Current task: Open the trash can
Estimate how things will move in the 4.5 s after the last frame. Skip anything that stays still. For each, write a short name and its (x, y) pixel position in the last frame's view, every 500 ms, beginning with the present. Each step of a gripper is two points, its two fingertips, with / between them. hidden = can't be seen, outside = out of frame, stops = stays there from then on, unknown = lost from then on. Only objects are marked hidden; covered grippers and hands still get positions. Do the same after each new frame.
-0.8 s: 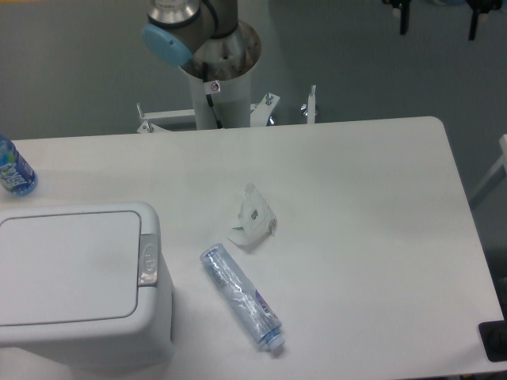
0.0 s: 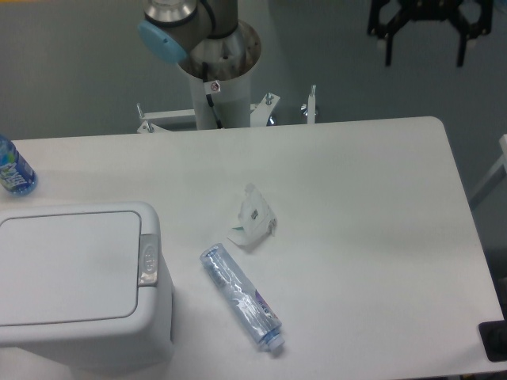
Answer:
white trash can lid: (67, 268) (67, 268) (67, 268) (67, 268) (67, 268) (67, 268) (52, 264) (4, 255) (5, 260) (5, 260)
gripper: (463, 56)/(396, 57) (369, 133)/(304, 133) (276, 230)/(212, 233) (217, 263)/(152, 264) (214, 265)/(152, 266) (215, 268)/(154, 270) (216, 271)/(156, 274) (216, 272)/(157, 275) (229, 273)/(164, 274) (316, 232)/(251, 228)

